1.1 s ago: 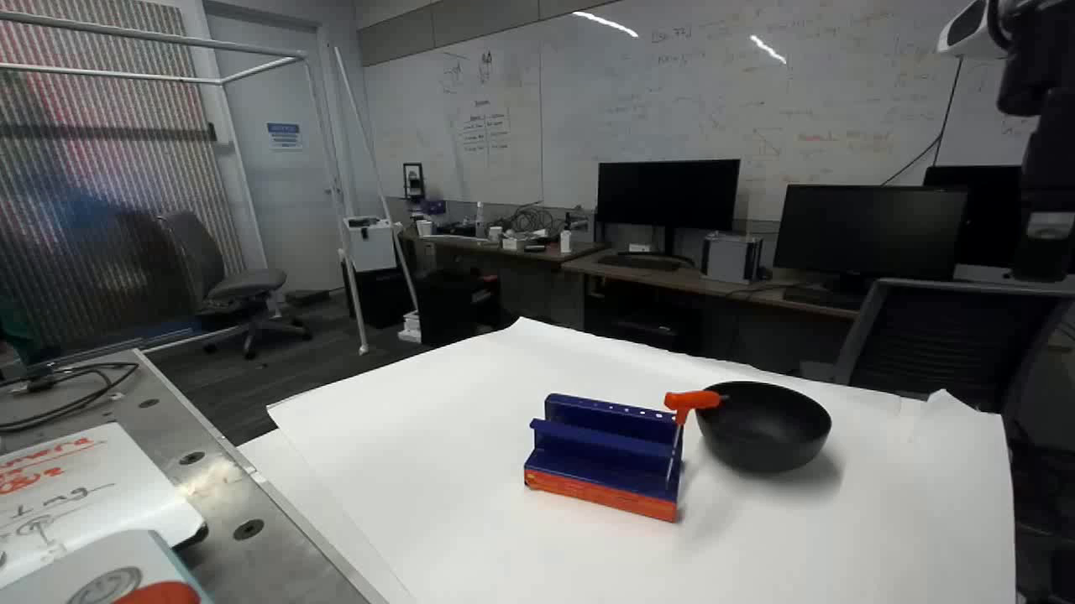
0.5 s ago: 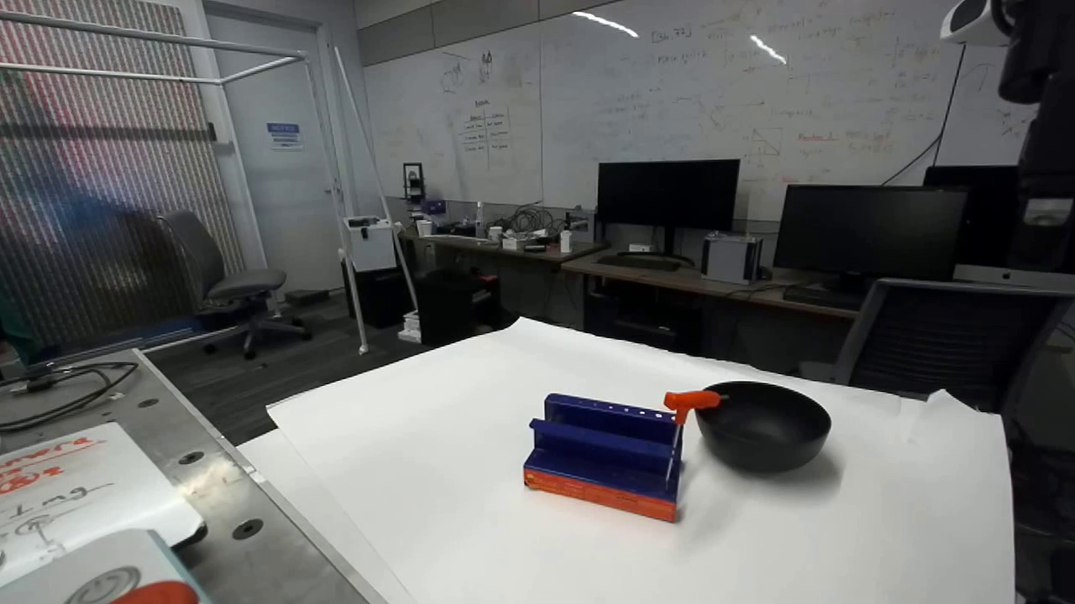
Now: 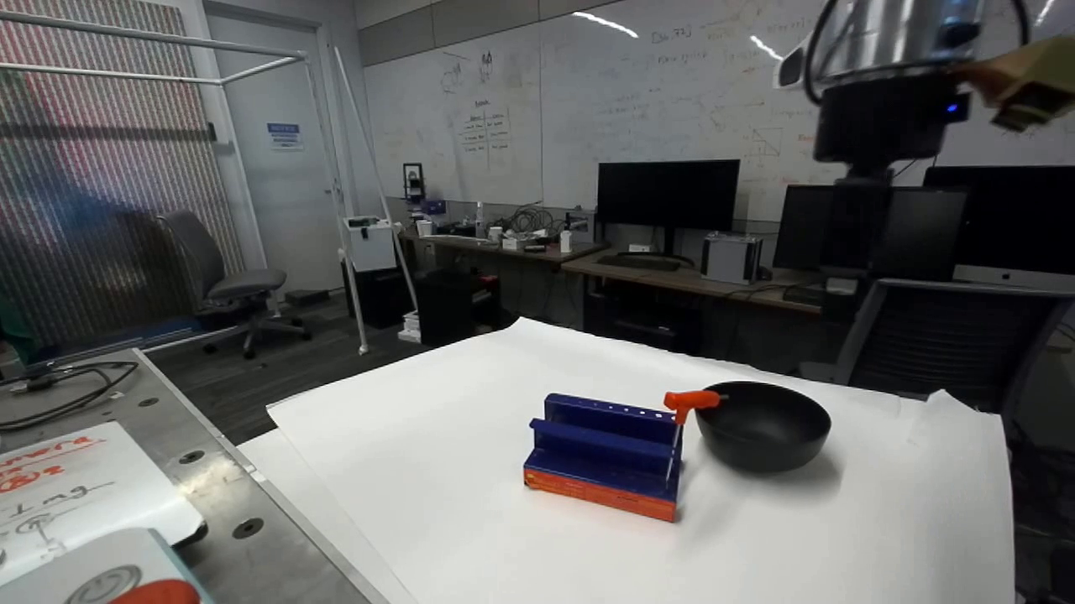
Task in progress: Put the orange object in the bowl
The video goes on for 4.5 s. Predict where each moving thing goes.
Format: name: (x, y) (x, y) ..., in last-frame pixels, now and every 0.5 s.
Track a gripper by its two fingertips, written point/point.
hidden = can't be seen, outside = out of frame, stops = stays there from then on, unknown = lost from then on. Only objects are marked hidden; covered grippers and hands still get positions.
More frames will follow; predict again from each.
orange T-handle hex key: (687, 411) (687, 411) (687, 411) (687, 411) (687, 407) (687, 378) (724, 375) (764, 374) (772, 406) (761, 438)
gripper: (851, 292)/(839, 321) (698, 332)/(690, 367) (662, 361)/(670, 390) (673, 390)/(693, 414) (682, 421)/(695, 438) (683, 392)/(688, 397) (717, 289)/(719, 295) (758, 334)/(756, 344) (788, 391)/(784, 404) (777, 387)/(755, 423)

